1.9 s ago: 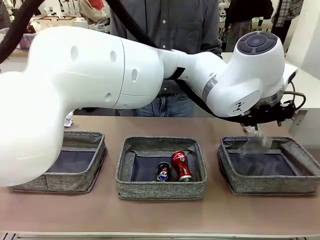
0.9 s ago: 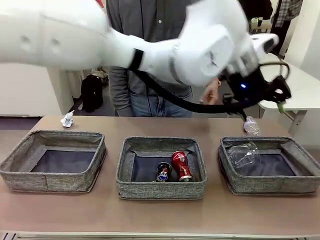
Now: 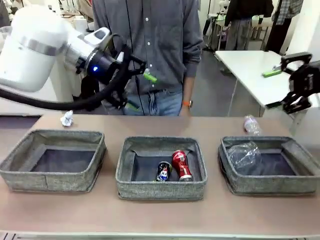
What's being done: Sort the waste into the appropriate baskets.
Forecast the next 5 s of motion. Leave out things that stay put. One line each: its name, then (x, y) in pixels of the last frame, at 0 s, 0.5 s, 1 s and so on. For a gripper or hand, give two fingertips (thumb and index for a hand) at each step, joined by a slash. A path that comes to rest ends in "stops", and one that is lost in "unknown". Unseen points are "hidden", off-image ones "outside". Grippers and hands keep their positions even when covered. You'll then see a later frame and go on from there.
hand on the right: outside outside outside outside outside (219, 103)/(234, 106) (225, 105)/(242, 112) (227, 106)/(245, 115) stops
robot's left gripper: (158, 84)/(142, 109) (111, 75)/(106, 107) (107, 76)/(105, 108) stops
robot's right gripper: (267, 107)/(263, 78) (233, 109)/(227, 78) (215, 110)/(209, 78) (218, 111)/(212, 79) (218, 111)/(212, 79) (218, 111)/(212, 79) (218, 111)/(212, 79) (218, 111)/(212, 79) (216, 116)/(204, 92) (249, 104)/(229, 96) (255, 102)/(233, 97)

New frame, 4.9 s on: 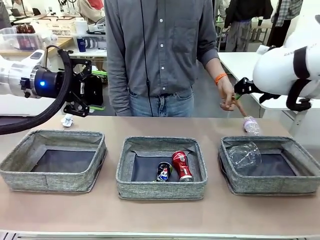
clear plastic bottle with blue cap: (253, 127) (253, 127) (253, 127) (253, 127) (253, 127) (251, 128) (250, 128) (252, 126) (267, 112) (259, 100) (252, 99)
hand on the right: (227, 106)/(246, 116) (226, 106)/(246, 116) (225, 105)/(244, 116) (224, 105)/(242, 116) (223, 105)/(241, 116) (223, 105)/(240, 115) (223, 105)/(240, 115) (219, 105)/(234, 114) (201, 104)/(208, 109) outside outside
robot's right gripper: (258, 101)/(236, 97) (269, 111)/(246, 109) (268, 119)/(246, 119) (269, 130)/(248, 130) (262, 134)/(242, 130) (252, 128)/(247, 127) (249, 126)/(249, 126) (251, 126)/(247, 125) (264, 117)/(260, 116) (272, 94)/(266, 92) (265, 93)/(260, 92)

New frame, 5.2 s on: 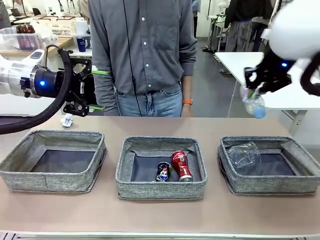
clear plastic bottle with blue cap: (253, 101) (224, 58) (188, 50) (162, 53) (152, 53) (152, 53) (152, 53) (152, 53) (152, 53) (152, 53) (164, 63)
hand on the right: outside outside outside outside outside outside outside (209, 105)/(213, 111) (227, 111)/(243, 120) (233, 112)/(252, 123) (234, 111)/(253, 122)
robot's right gripper: (256, 96)/(250, 95) (223, 55)/(215, 54) (167, 46)/(158, 44) (157, 51)/(149, 49) (156, 51)/(148, 49) (156, 51)/(148, 49) (156, 51)/(148, 49) (156, 51)/(148, 49) (156, 51)/(148, 49) (156, 51)/(148, 49) (162, 54)/(154, 53)

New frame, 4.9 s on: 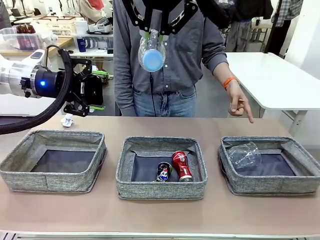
clear plastic bottle with blue cap: (152, 53) (211, 100) (261, 144) (276, 143) (274, 145) (277, 165) (266, 166) stops
hand on the right: (234, 111)/(253, 122) (234, 111)/(253, 122) (234, 111)/(253, 123) (233, 113)/(251, 124) (233, 113)/(251, 124) (230, 113)/(249, 125) (224, 110)/(238, 121) outside outside outside outside
robot's right gripper: (157, 51)/(149, 49) (218, 98)/(212, 98) (260, 134)/(254, 134) (279, 135)/(273, 134) (290, 138)/(263, 132) (288, 137)/(264, 131) (275, 135)/(246, 124) (231, 126)/(207, 101) (205, 116)/(188, 84) (211, 118)/(192, 86) (211, 119)/(192, 87)

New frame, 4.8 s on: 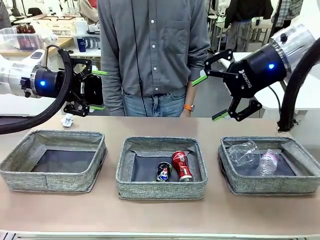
hand on the left: outside (119, 110)/(114, 112) (109, 105)/(98, 105) (98, 103)/(81, 103) (94, 104)/(76, 104) (95, 104)/(77, 105) (96, 104)/(78, 105) stops
robot's left gripper: (107, 75)/(105, 107) (107, 75)/(105, 107) (107, 75)/(105, 107) (107, 75)/(105, 107) (107, 75)/(105, 107) (106, 81)/(100, 110) (85, 108)/(67, 121) (52, 117)/(29, 128) (63, 120)/(40, 131) (69, 112)/(46, 118) (80, 120)/(59, 123)

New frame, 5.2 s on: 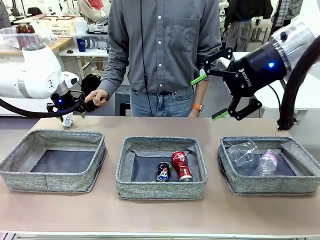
crumpled white paper: (67, 119) (67, 119) (66, 119) (69, 118) (68, 118) (62, 112) (47, 109) (39, 122) (45, 125) (76, 106) (134, 73)
robot's left gripper: (82, 117)/(62, 120) (78, 116)/(59, 118) (72, 121)/(68, 122) (69, 121)/(69, 121) (69, 121)/(69, 121) (62, 112)/(62, 112) (41, 100)/(40, 100) (38, 128)/(37, 128) (41, 125)/(40, 125) (74, 115)/(73, 115) (139, 76)/(138, 76)
robot's right gripper: (212, 117)/(193, 85) (212, 117)/(193, 85) (212, 117)/(193, 85) (212, 117)/(193, 85) (212, 117)/(193, 85) (212, 117)/(193, 85) (212, 117)/(193, 85) (212, 117)/(193, 85) (212, 117)/(193, 85) (256, 83)/(246, 48) (257, 101)/(256, 65)

